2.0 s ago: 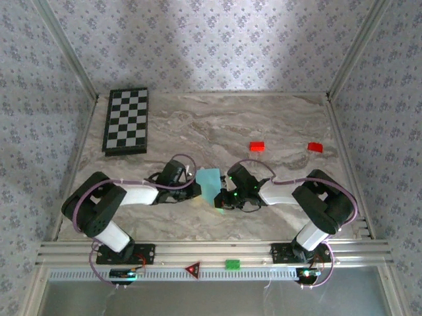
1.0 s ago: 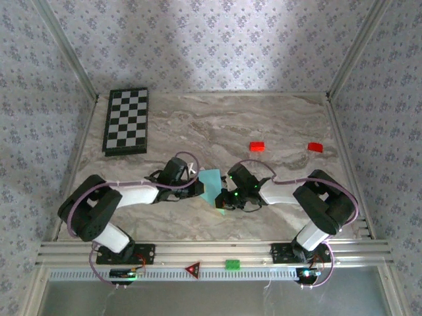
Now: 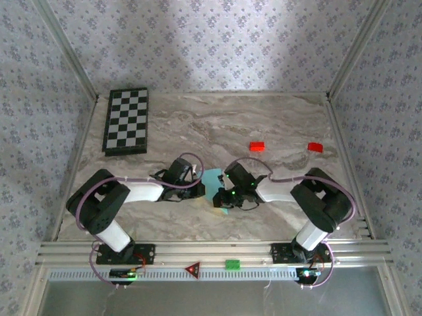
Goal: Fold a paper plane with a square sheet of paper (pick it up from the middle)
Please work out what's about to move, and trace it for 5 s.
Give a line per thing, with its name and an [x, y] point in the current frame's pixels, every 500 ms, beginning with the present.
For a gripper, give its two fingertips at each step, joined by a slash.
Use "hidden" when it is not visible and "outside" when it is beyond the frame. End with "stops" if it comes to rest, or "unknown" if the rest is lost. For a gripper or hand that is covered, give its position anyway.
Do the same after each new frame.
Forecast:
light blue folded paper: [213, 187] [215, 188] [218, 189] [220, 192] [220, 192] [220, 192] [221, 191] [223, 189] [224, 188] stops
robot's left gripper: [204, 191]/[204, 191] [205, 191]/[205, 191] [209, 193]/[209, 193] [208, 190]/[212, 190] [192, 191]/[200, 188] [195, 191]/[202, 187] [200, 191]/[209, 185] [203, 191]/[213, 185] [211, 188]/[217, 183] [214, 185]/[217, 183] [216, 184]/[220, 181]
robot's right gripper: [214, 205]/[215, 205] [222, 208]/[224, 208] [232, 206]/[235, 206] [235, 195]/[242, 195] [228, 196]/[234, 197] [228, 194]/[230, 194] [230, 191]/[230, 192] [233, 188]/[233, 188] [234, 188]/[234, 188] [234, 188]/[235, 189] [238, 190]/[244, 191]

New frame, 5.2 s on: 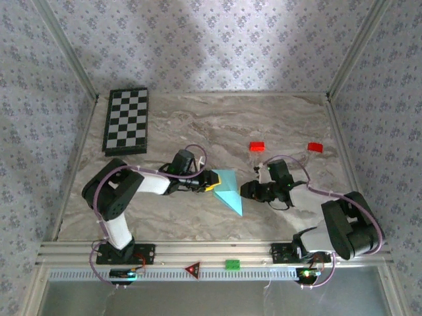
light blue folded paper: [228, 189] [228, 188] [227, 188] [222, 188] [215, 189] [214, 187] stops
robot's left gripper: [217, 184]/[221, 181] [221, 182]/[225, 179] [224, 181]/[227, 178] [215, 179]/[216, 178] [207, 181]/[209, 180] [208, 182]/[211, 180] [210, 179]/[213, 177] stops
robot's right gripper: [239, 193]/[244, 194] [238, 195]/[242, 196] [238, 195]/[242, 196] [236, 190]/[243, 190] [228, 200]/[235, 193] [222, 202]/[229, 193] [221, 201]/[228, 192] [222, 201]/[230, 192] [222, 199]/[228, 192] stops

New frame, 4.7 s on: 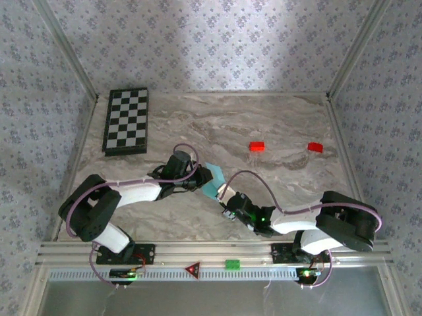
light blue folded paper: [214, 184] [214, 184] [214, 184] [214, 185] [214, 185] [214, 186] [212, 185] [210, 187] [208, 188] stops
robot's left gripper: [212, 178]/[213, 176] [212, 177]/[213, 177] [212, 177]/[213, 177] [212, 177]/[213, 177] [211, 178]/[214, 176] [201, 177]/[210, 169] [199, 180]/[208, 172] [198, 181]/[208, 172] [195, 182]/[206, 174] [196, 181]/[204, 175] [190, 183]/[202, 173]
robot's right gripper: [223, 198]/[227, 194] [224, 198]/[227, 195] [225, 198]/[227, 196] [225, 197]/[228, 195] [227, 196]/[227, 196] [226, 194]/[226, 194] [222, 194]/[222, 194] [219, 196]/[219, 196] [217, 198]/[217, 198] stops

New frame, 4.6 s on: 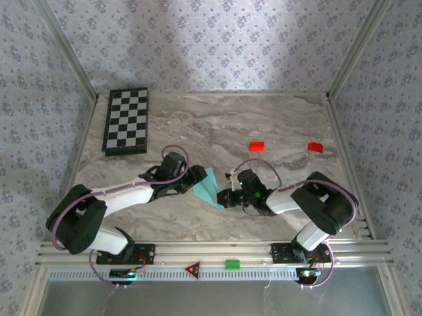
robot's left gripper: [194, 182]/[205, 174] [190, 183]/[201, 174] [193, 182]/[198, 178] [196, 181]/[197, 180] [197, 180]/[197, 180] [198, 180]/[198, 180] [198, 179]/[198, 179] [187, 181]/[198, 171] [174, 183]/[185, 172] [177, 184]/[186, 175] [199, 179]/[200, 178]

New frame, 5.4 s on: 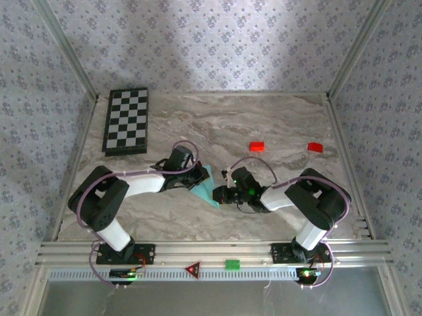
robot's right gripper: [212, 195]/[213, 195] [213, 195]/[213, 195] [212, 195]/[212, 195] [212, 195]/[213, 195] [212, 195]/[212, 195] [212, 195]/[212, 195] [212, 195]/[212, 195] [212, 195]/[213, 195] [214, 199]/[215, 199] [214, 201]/[215, 201] [215, 202]/[216, 203]

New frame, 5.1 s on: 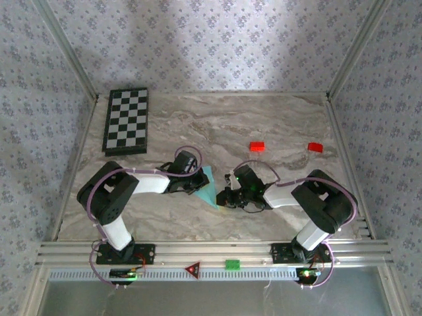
robot's right gripper: [215, 203]/[216, 203] [216, 205]/[218, 206] [218, 205]/[220, 206] [219, 205]/[220, 206] [219, 197]/[220, 197] [209, 197]/[209, 197] [210, 201]/[211, 201] [214, 205]/[214, 205] [219, 211]/[219, 211] [214, 193]/[214, 193] [209, 196]/[209, 196]

